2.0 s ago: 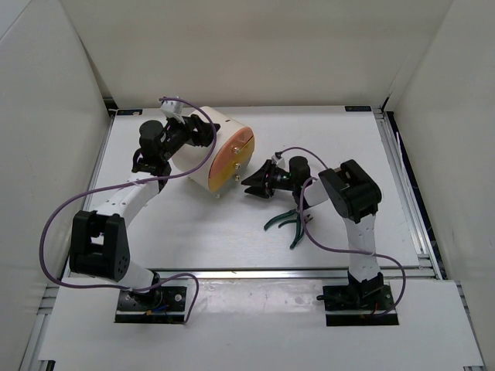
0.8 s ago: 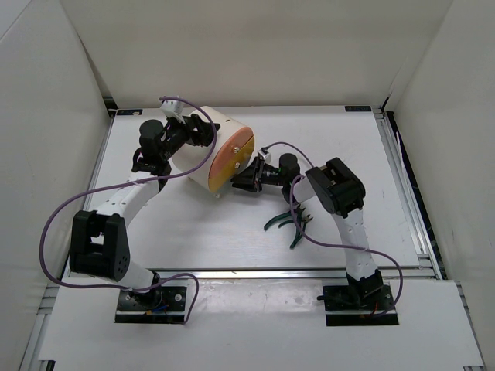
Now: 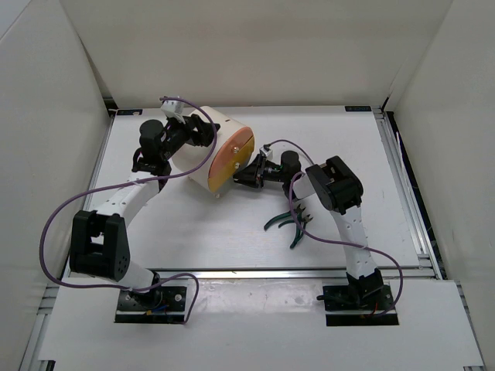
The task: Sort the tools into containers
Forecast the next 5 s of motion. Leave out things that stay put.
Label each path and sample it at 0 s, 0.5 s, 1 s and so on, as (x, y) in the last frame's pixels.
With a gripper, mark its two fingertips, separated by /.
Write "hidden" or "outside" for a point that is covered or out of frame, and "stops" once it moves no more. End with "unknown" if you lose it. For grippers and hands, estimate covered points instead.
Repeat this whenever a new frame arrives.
grey-green drawer: (230, 175) (232, 177) (236, 179) (237, 179) (237, 179) (237, 179) (237, 179) (237, 178) (239, 177) stops
robot's left gripper: (201, 121)/(219, 126) (201, 121)/(219, 126) (201, 118)/(219, 123) (204, 137)/(215, 140) (247, 171)/(247, 171) (251, 190)/(251, 190) (239, 177)/(239, 177) (239, 172)/(239, 172) (241, 170)/(241, 170) (232, 165)/(235, 165) (232, 164)/(236, 165)
robot's right gripper: (233, 177)/(234, 179) (237, 178)/(237, 181) (246, 183)/(247, 186) (246, 183)/(246, 186) (246, 183)/(246, 186) (246, 183)/(246, 186) (246, 183)/(246, 186) (246, 184)/(246, 187) (247, 184)/(248, 187) stops

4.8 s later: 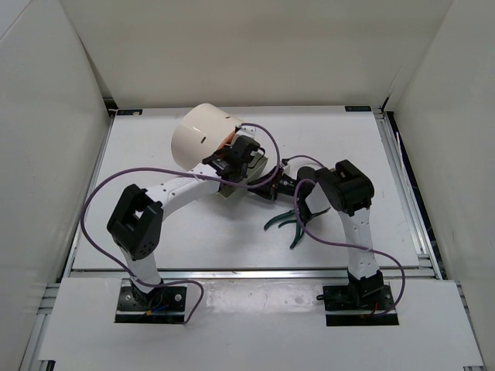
robot's left gripper: (232, 164)/(235, 165) (232, 164)/(235, 165) (231, 164)/(235, 164) (228, 157)/(236, 159) (224, 137)/(243, 141) (196, 163)/(219, 167) (179, 200)/(203, 199) (170, 207)/(194, 203) stops
robot's right gripper: (248, 185)/(248, 188) (251, 187)/(251, 191) (255, 191)/(255, 194) (260, 188)/(261, 197) (266, 192)/(275, 202) (280, 200)/(294, 207) (295, 218)/(309, 223) (301, 236)/(308, 245) (301, 233)/(303, 237) (305, 230)/(305, 230) (318, 204)/(318, 204)

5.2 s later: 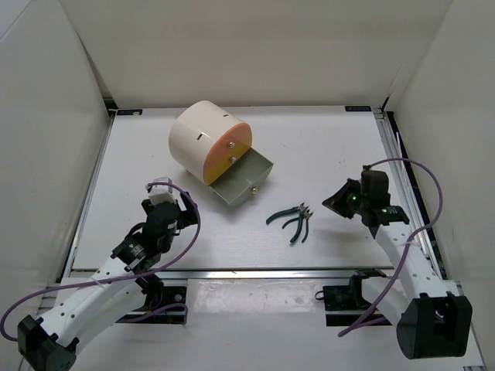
large green-handled pliers: (289, 219) (289, 219) (289, 219) (289, 219) (289, 218) (281, 203) (263, 168) (250, 165) (245, 169) (241, 167) (239, 172)
robot's left gripper: (170, 208)/(195, 203) (170, 207)/(194, 202) (170, 207)/(194, 202) (169, 207)/(194, 202) (169, 207)/(194, 202) (169, 207)/(194, 202) (169, 195)/(194, 189) (166, 189)/(190, 183) stops
robot's right gripper: (324, 202)/(324, 202) (319, 203)/(319, 203) (305, 196)/(307, 197) (298, 226)/(306, 231) (294, 223)/(298, 227) (295, 211)/(297, 213) (268, 175)/(271, 176) (256, 171)/(259, 172) (252, 177)/(255, 178) (246, 175)/(249, 176) (238, 177)/(241, 178)

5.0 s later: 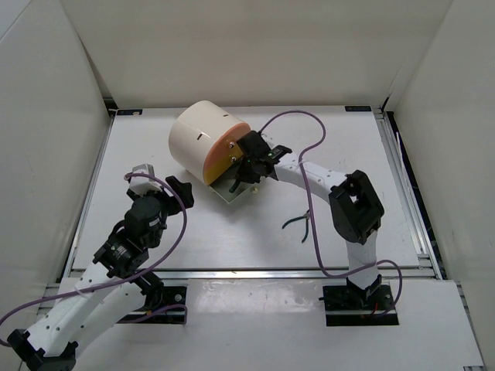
small green-handled pliers: (299, 224) (299, 224) (299, 224) (299, 224) (298, 223) (298, 224) (295, 214) (286, 199) (263, 181) (249, 175) (241, 174)
robot's right gripper: (238, 177)/(241, 178) (230, 171)/(244, 178) (281, 170)/(294, 175) (302, 236)/(316, 241) (298, 232)/(306, 235) (305, 236)/(305, 236) (304, 226)/(304, 226) (299, 205)/(299, 205) (272, 186)/(272, 186) (259, 180)/(259, 180) (252, 176)/(252, 176)

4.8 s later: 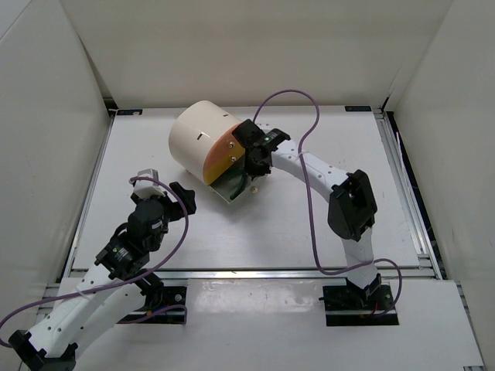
small green-handled pliers: (244, 174) (237, 173) (236, 176) (236, 176) (236, 176) (236, 176) (236, 176) (238, 177) (233, 179) hidden hidden
robot's left gripper: (167, 195)/(192, 189) (167, 195)/(192, 190) (166, 171)/(192, 164) (175, 105)/(199, 99) (154, 38)/(184, 28) (154, 87)/(166, 78) (179, 119)/(186, 112) (192, 132)/(198, 126) (194, 137)/(200, 131) (200, 143)/(205, 137) (186, 150)/(194, 141)
robot's right gripper: (254, 176)/(254, 176) (237, 171)/(250, 172) (271, 169)/(271, 169) (277, 188)/(277, 188) (269, 187)/(282, 190) (283, 197)/(283, 197) (275, 197)/(275, 197) (263, 188)/(263, 188) (251, 179)/(251, 179) (238, 175)/(238, 175) (251, 171)/(261, 175)

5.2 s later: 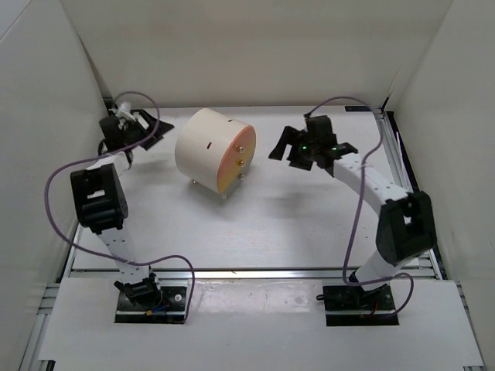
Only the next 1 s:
robot's left gripper: (163, 135)/(173, 125) (129, 157)/(152, 150) (162, 192)/(181, 186)
robot's right gripper: (270, 157)/(289, 164) (299, 174)/(320, 182) (300, 177)/(322, 184)

